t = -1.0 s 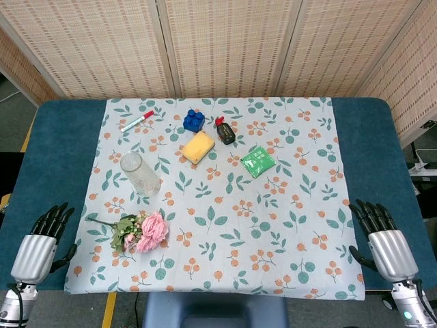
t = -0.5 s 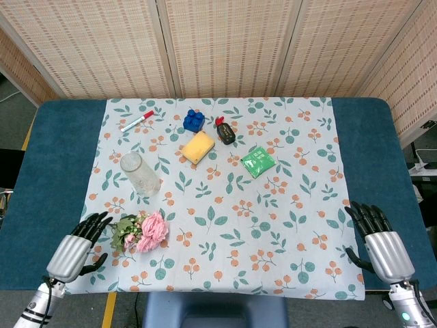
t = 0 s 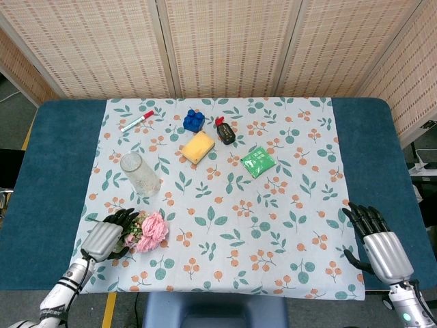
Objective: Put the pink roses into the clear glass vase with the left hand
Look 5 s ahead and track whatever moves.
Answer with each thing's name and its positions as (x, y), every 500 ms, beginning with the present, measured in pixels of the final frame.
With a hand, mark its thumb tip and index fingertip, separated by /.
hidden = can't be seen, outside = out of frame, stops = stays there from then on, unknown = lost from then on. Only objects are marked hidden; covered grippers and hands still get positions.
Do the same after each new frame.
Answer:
pink rose bouquet: (139, 232) (139, 232) (119, 217) (75, 171) (80, 125) (108, 124) (124, 135) (153, 165) (146, 167) (132, 177) (131, 179)
left robot hand: (128, 248)/(139, 213) (138, 244)/(150, 216) (118, 232)/(124, 208) (73, 192)/(71, 178) (83, 146)/(77, 137) (109, 143)/(104, 134) (123, 153)/(119, 143) (139, 167)/(130, 122) (122, 170)/(110, 128) (107, 191)/(92, 153) (92, 220)/(77, 182)
right robot hand: (344, 251)/(343, 208) (345, 251)/(343, 208) (344, 251)/(342, 209) (344, 251)/(340, 209) (342, 250)/(338, 209) (343, 250)/(340, 208) (342, 249)/(339, 208) (341, 250)/(337, 208) (340, 251)/(337, 210) stops

